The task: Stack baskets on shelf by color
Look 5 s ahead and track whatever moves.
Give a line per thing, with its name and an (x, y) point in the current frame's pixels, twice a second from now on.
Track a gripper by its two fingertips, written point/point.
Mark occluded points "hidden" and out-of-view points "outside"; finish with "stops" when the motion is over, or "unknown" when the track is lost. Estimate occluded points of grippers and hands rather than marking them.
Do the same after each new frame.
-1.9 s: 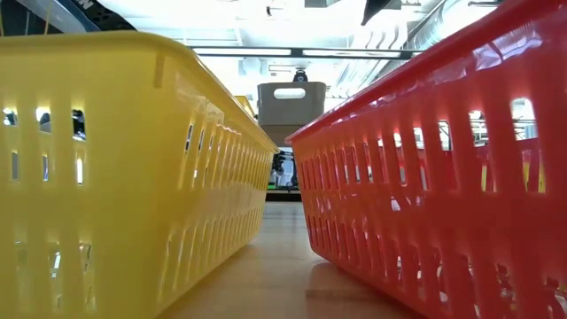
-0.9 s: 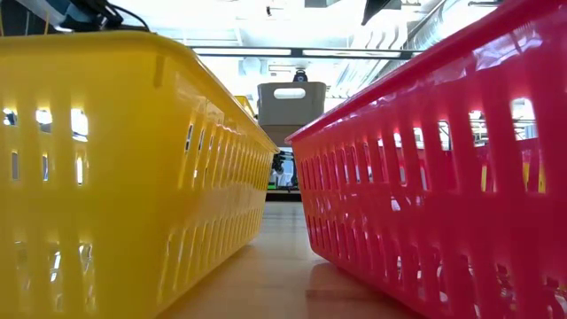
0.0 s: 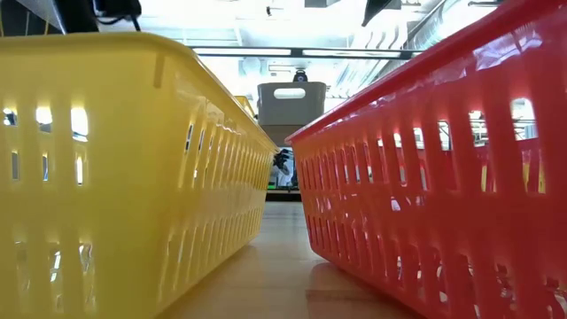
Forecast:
small red slotted basket: hidden hidden hidden (183, 27) (210, 21) (245, 26) (259, 25) (270, 21) (277, 12) (286, 12) (297, 18)
left gripper: outside outside (146, 51)/(142, 46) (159, 12)/(156, 15) (183, 8)/(181, 11) (219, 12)/(216, 15) (229, 12)/(226, 14) (241, 9)/(237, 12) outside outside outside
right gripper: (362, 26)/(366, 21) (363, 27)/(367, 22) (364, 27)/(368, 22) (359, 12)/(362, 8) outside outside outside outside (278, 9)/(283, 3) outside outside

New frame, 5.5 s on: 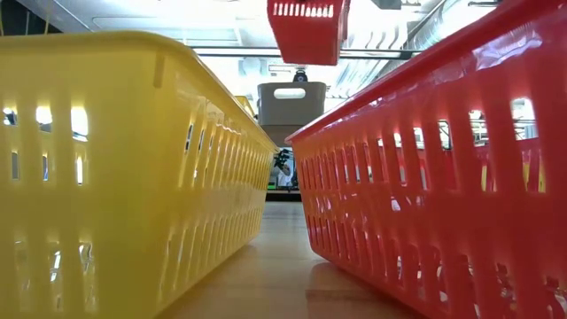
small red slotted basket: (307, 23) (325, 17) (342, 12) (365, 26) (367, 56) (359, 81) (350, 104) (348, 110) (347, 112) (347, 117) (347, 117)
right gripper: outside outside outside (366, 26)/(370, 21) (366, 50)/(370, 45) (358, 75)/(363, 71) (348, 98)/(353, 95) (348, 104)/(353, 102) (351, 106)/(356, 104) (354, 113)/(361, 110) (353, 112)/(364, 111)

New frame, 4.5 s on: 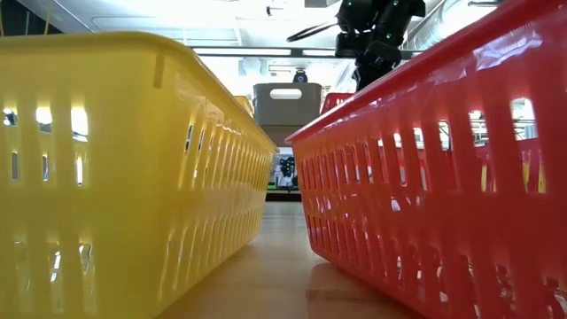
left gripper: outside outside outside outside outside outside (170, 10)/(166, 22) (157, 24)/(155, 36) stops
right gripper: (354, 113)/(361, 110) (353, 112)/(364, 111) (353, 108)/(364, 107) (357, 102)/(367, 102) (365, 91)/(373, 89) (382, 85)/(391, 80) (403, 87)/(415, 83) outside outside outside outside

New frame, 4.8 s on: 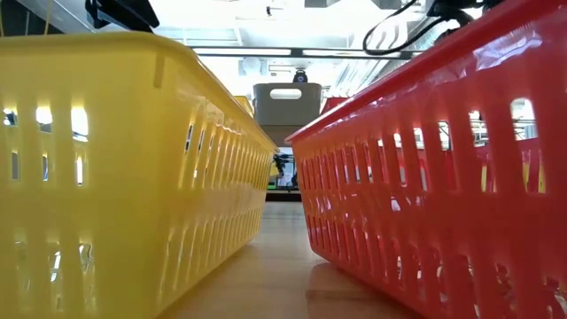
grey plastic bin: hidden hidden hidden hidden hidden hidden (501, 137) (502, 117) (504, 82) (467, 55) (419, 29)
right gripper: outside outside outside (477, 176)/(492, 171) (475, 191)/(485, 187) (478, 179)/(484, 176) (476, 133)/(482, 131) outside outside outside outside

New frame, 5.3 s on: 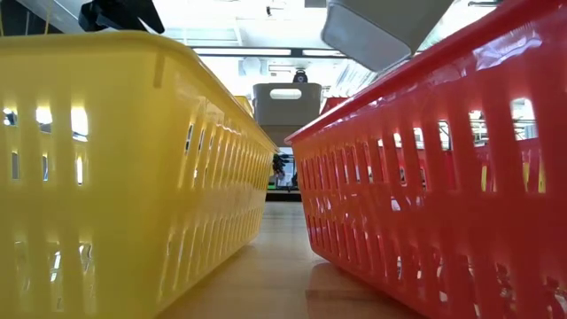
grey plastic bin: (390, 14) (366, 42) (344, 86) (342, 144) (331, 160) (325, 173) (320, 175) stops
left gripper: (163, 31)/(152, 41) (162, 31)/(152, 41) (162, 31)/(152, 41) (162, 31)/(152, 41) (162, 31)/(152, 41) (162, 31)/(152, 41) (164, 24)/(159, 37) (193, 27)/(191, 44) (229, 34)/(228, 53) (266, 40)/(266, 63) (290, 86)/(290, 104)
right gripper: outside outside (293, 66)/(299, 61) (288, 149)/(293, 144) (279, 166)/(285, 162) (272, 154)/(287, 153) (271, 80)/(288, 88) outside outside outside outside

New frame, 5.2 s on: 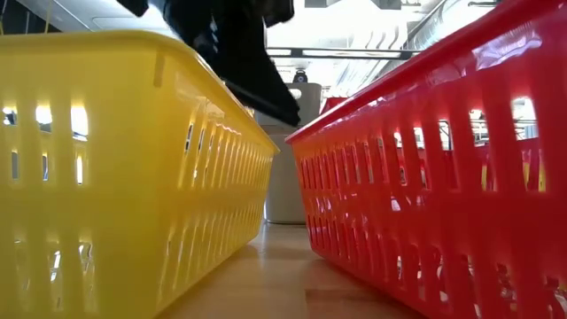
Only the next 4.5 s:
grey plastic bin: (319, 175) (304, 160) (288, 144) (273, 128) (218, 60) (209, 23) (232, 8) (254, 11) (269, 28) (275, 49)
left gripper: (299, 108)/(298, 123) (286, 108)/(285, 122) (273, 107)/(273, 120) (260, 106)/(260, 119) (207, 35)/(205, 46) outside outside outside (273, 18)/(273, 26) (278, 35)/(279, 42)
right gripper: outside outside outside outside (340, 2)/(349, 6) (340, 2)/(349, 7) (342, 12)/(353, 16) (348, 26)/(359, 29) (352, 35)/(362, 36) (352, 36)/(362, 37)

